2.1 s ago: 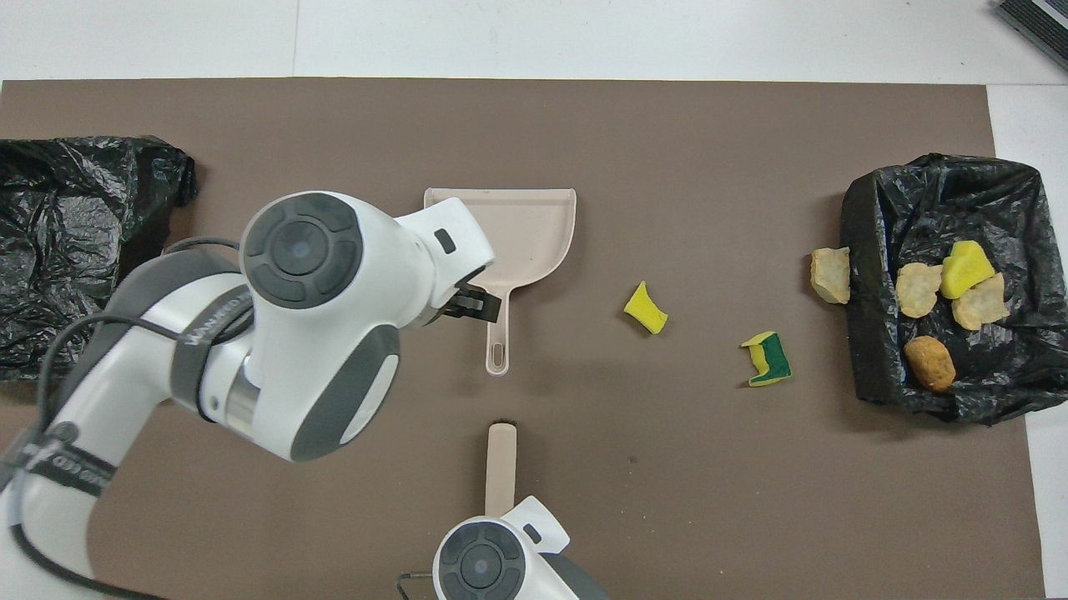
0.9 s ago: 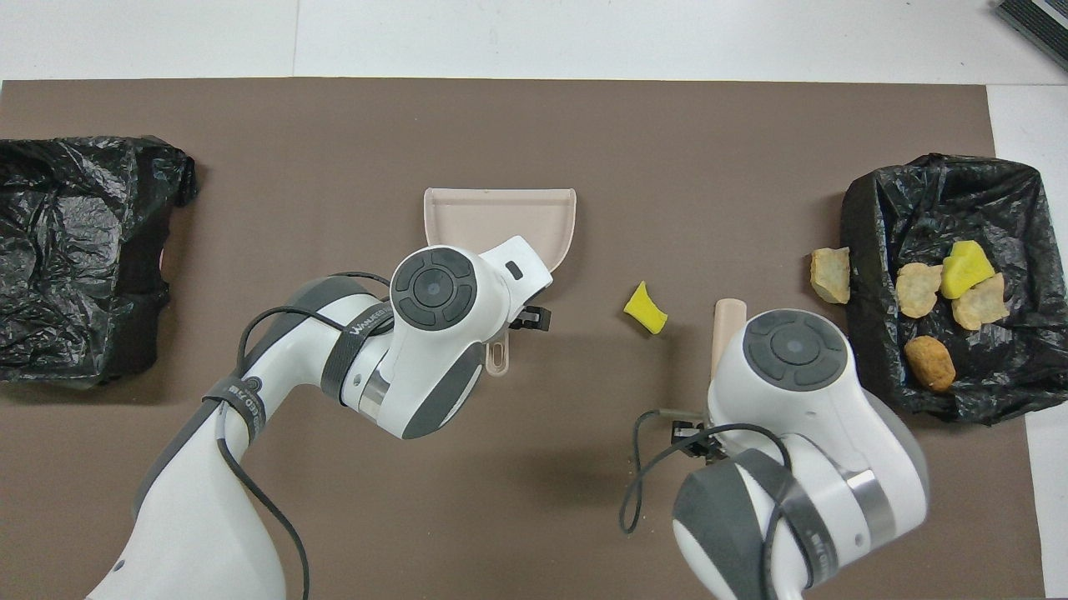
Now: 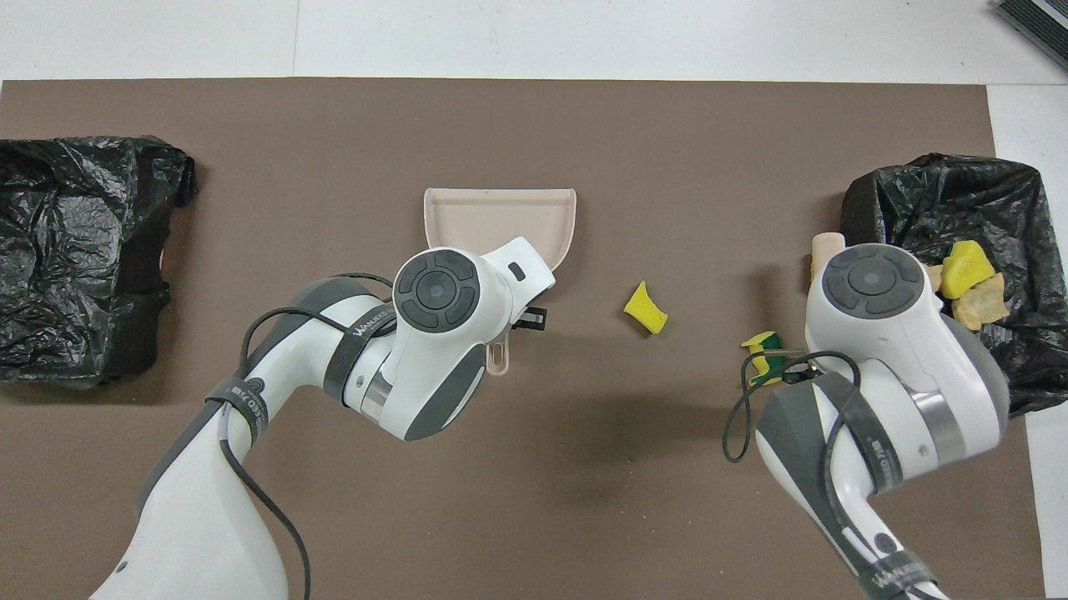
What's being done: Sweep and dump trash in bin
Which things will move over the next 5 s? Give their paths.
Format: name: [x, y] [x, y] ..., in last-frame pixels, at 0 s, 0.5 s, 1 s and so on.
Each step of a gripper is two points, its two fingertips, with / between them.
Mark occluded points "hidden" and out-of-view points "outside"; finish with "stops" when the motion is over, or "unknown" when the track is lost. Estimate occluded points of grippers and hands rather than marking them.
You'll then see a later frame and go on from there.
beige dustpan: [501, 252] [509, 244] [486, 274] [483, 288] [485, 296] [486, 303] [483, 317] stops
beige hand brush: [826, 327] [860, 309] [743, 339] [759, 320] [789, 312] [796, 321] [701, 336] [664, 338] [694, 335] [758, 391] [793, 443]
yellow sponge piece: [646, 308] [646, 308] [646, 308] [646, 308] [646, 308] [646, 308] [635, 307] [610, 305] stops
green and yellow sponge piece: [766, 358] [766, 358] hidden [743, 367] [743, 367] [743, 367] hidden hidden hidden [751, 370] [757, 371]
striped bread piece: hidden [829, 275] hidden [763, 283] [763, 283] [763, 283] [666, 296] [638, 300] stops
robot's left gripper: [514, 316]/[484, 311] [473, 304]/[453, 295] [431, 313]/[418, 295] [412, 309]/[407, 288] [418, 314]/[414, 292] [414, 328]/[410, 306] [409, 335]/[406, 314] [405, 341]/[402, 319] stops
robot's right gripper: [880, 362]/[859, 362] [863, 367]/[843, 369] [758, 391]/[740, 393] [769, 376]/[749, 378] [852, 362]/[832, 364] [810, 372]/[793, 377] [722, 388]/[705, 391] [686, 393]/[669, 396] [757, 402]/[739, 400] [790, 472]/[770, 468] [796, 511]/[777, 507]

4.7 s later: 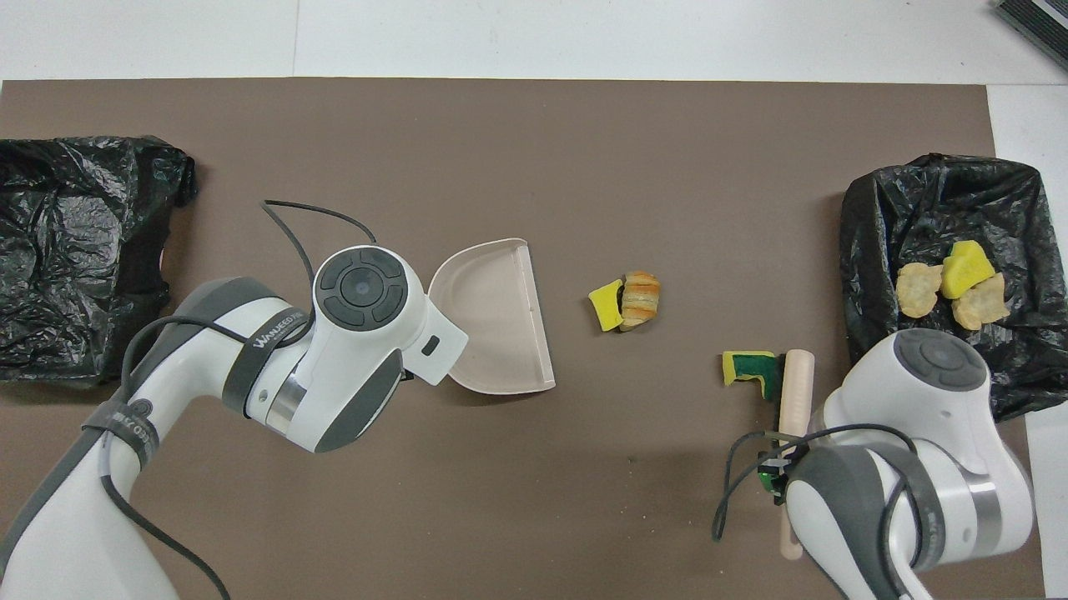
beige dustpan: [477, 323] [477, 323] [475, 323] [474, 323] [470, 321] [458, 314] [453, 309] stops
beige hand brush: [793, 442] [784, 438] [750, 419] [706, 392] [625, 388] [585, 399] [604, 381] [625, 301] [610, 265] [573, 286] [543, 338]
yellow sponge piece: [607, 305] [607, 305] [607, 305] [598, 292] [579, 259] [567, 235] [567, 235] [567, 235] [560, 236] [529, 258] [495, 294]
green and yellow sponge piece: [751, 370] [751, 367] [718, 352] [671, 332] [585, 329] [524, 336] [526, 328] [524, 320] [524, 318] [498, 326] [466, 320]
striped bread piece: [639, 300] [639, 300] [639, 300] [630, 294] [594, 281] [561, 273] [561, 273] [561, 273] [559, 273] [533, 294] [490, 328]
robot's right gripper: [795, 502]/[776, 497] [786, 495]/[767, 491] [714, 446]/[696, 445] [645, 426]/[628, 427] [575, 455]/[557, 456] [611, 468]/[593, 471] [658, 395]/[640, 402] [665, 318]/[649, 326] [632, 300]/[617, 308] [565, 367]/[549, 372] [549, 413]/[532, 418]

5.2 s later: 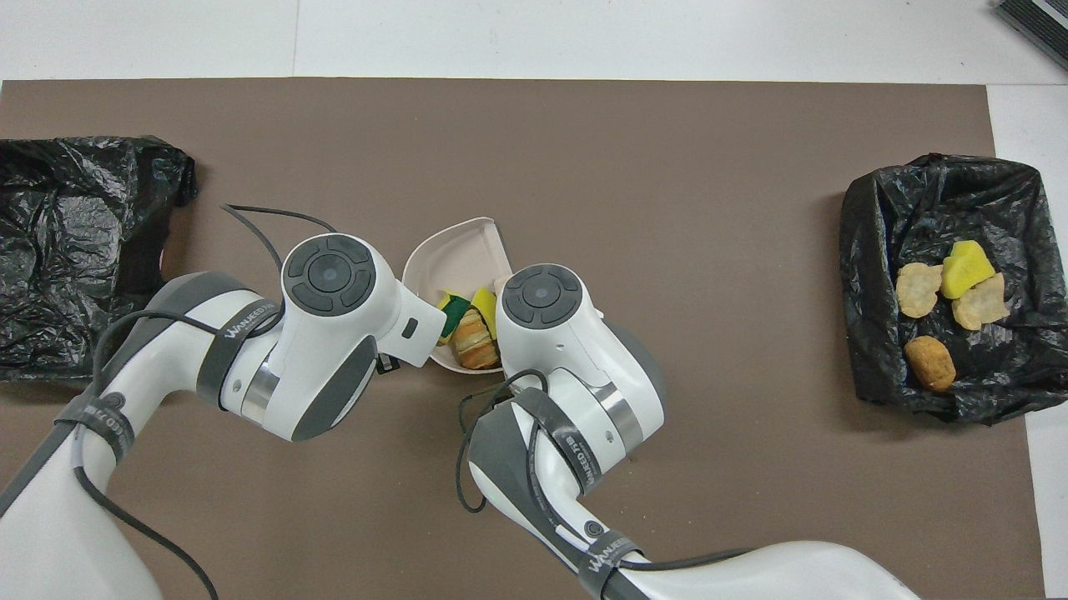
beige dustpan: [451, 308] [439, 313] [299, 280] [155, 253] [41, 235] [7, 234] [3, 231] hidden hidden hidden hidden
beige hand brush: [534, 360] [552, 343] [555, 385] [526, 463] [515, 496] stops
yellow sponge piece: [484, 308] [478, 318] [345, 293] [208, 265] [78, 248] [29, 248] [38, 250] [60, 238] [68, 230] stops
green and yellow sponge piece: [456, 315] [437, 316] [293, 287] [150, 263] [32, 238] hidden hidden hidden hidden [18, 272] hidden
striped bread piece: [474, 342] [454, 347] [317, 322] [183, 297] [54, 280] [6, 282] [4, 277] [43, 276] [67, 278] stops
robot's left gripper: [377, 333]/[372, 313] [345, 320]/[344, 299] [214, 296]/[213, 273] [52, 287]/[46, 263] outside outside outside outside outside outside outside
robot's right gripper: [557, 414]/[540, 418] [589, 383]/[571, 387] [576, 427]/[557, 429] [533, 532]/[514, 533] [531, 559]/[500, 560] [583, 482]/[512, 482] [669, 380]/[592, 388] [829, 297]/[751, 313] [947, 281]/[862, 288] [998, 289]/[908, 293] [998, 293]/[908, 296]

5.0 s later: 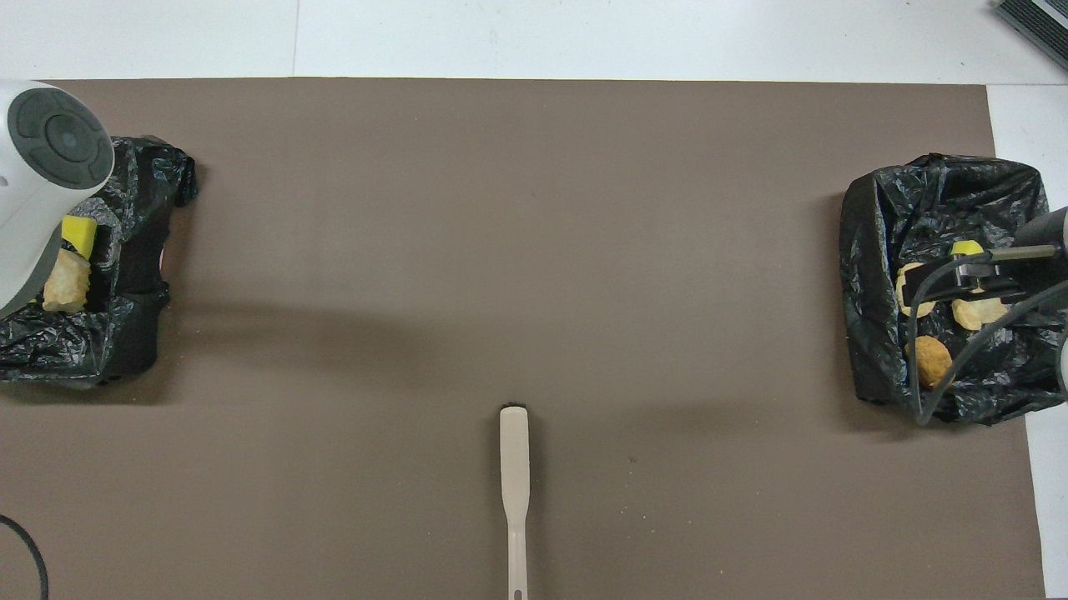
beige dustpan: hidden [70, 233] [360, 232] [441, 223] [488, 228] [503, 237] [514, 245] stops
robot's left gripper: outside [119, 255]/[111, 229] [323, 286]/[305, 270] [446, 286]/[424, 282] [502, 295]/[480, 295] [530, 309]/[509, 310] [534, 292]/[483, 293] [455, 260]/[387, 256] [332, 280]/[251, 268] [221, 303]/[126, 286] [177, 294]/[81, 278]

